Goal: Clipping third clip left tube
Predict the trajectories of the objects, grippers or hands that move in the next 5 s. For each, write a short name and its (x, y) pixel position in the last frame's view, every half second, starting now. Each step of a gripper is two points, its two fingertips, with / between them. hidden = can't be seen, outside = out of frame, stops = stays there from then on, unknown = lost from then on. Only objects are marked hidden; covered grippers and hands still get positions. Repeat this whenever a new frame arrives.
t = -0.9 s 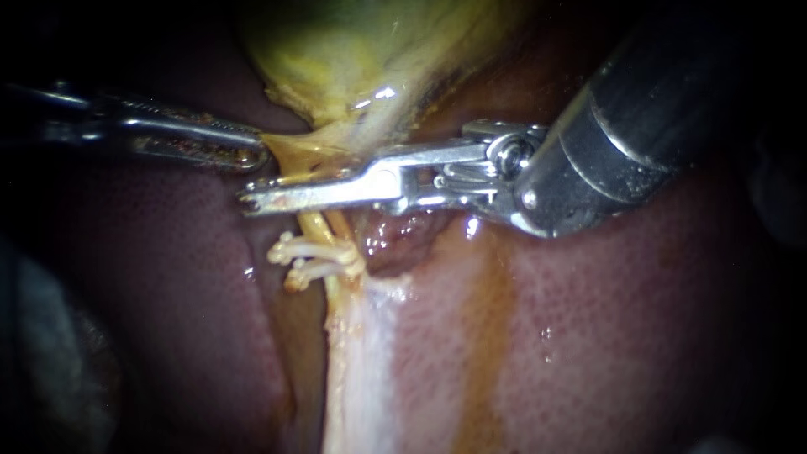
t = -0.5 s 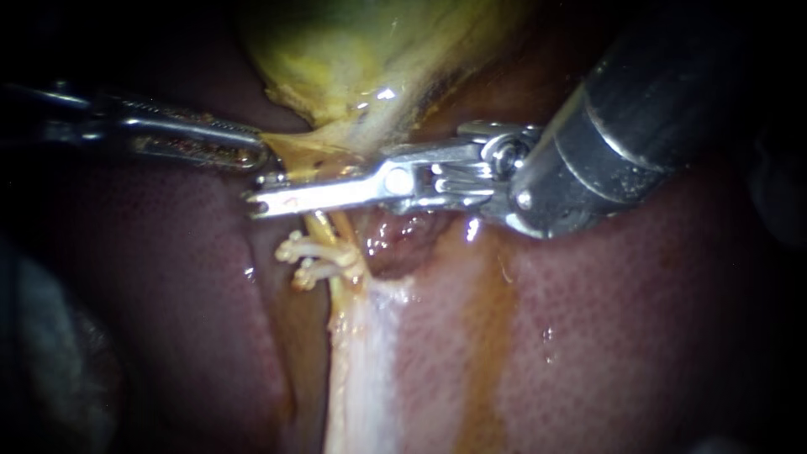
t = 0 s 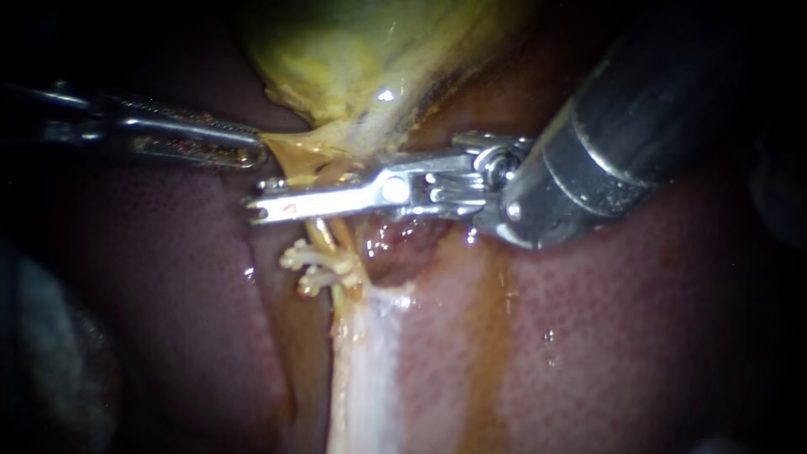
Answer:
white surgical clip: (303, 192) (329, 217) (372, 212) (414, 208) (420, 209) (372, 207) (372, 213) (380, 212) (357, 209) (315, 206) (298, 188)
right gripper: (248, 212)/(258, 185) (279, 238)/(289, 209) (322, 233)/(329, 204) (365, 227)/(369, 199) (364, 231)/(371, 201) (311, 230)/(324, 197) (313, 236)/(325, 206) (324, 233)/(335, 204) (301, 232)/(315, 201) (258, 227)/(271, 198) (240, 207)/(256, 180)

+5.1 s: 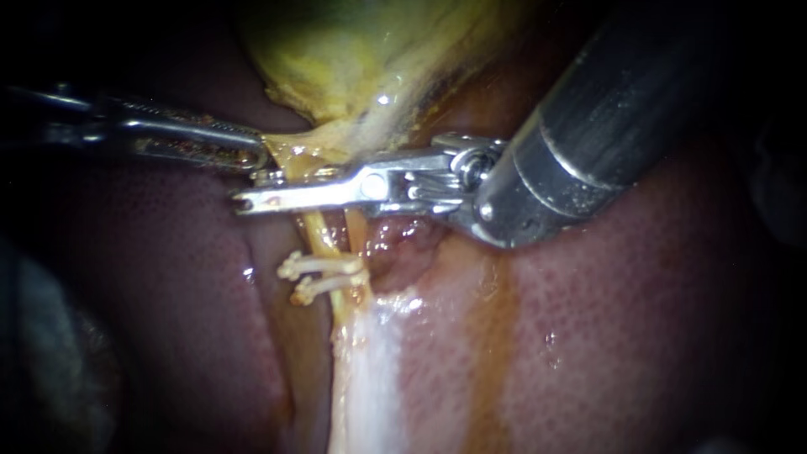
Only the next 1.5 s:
white surgical clip: (295, 184) (277, 168) (278, 171) (279, 175)
yellowish tissue tube: (320, 238) (311, 219) stops
right gripper: (236, 203)/(253, 177) (213, 180)/(233, 160) (218, 182)/(233, 166) (222, 184)/(232, 173)

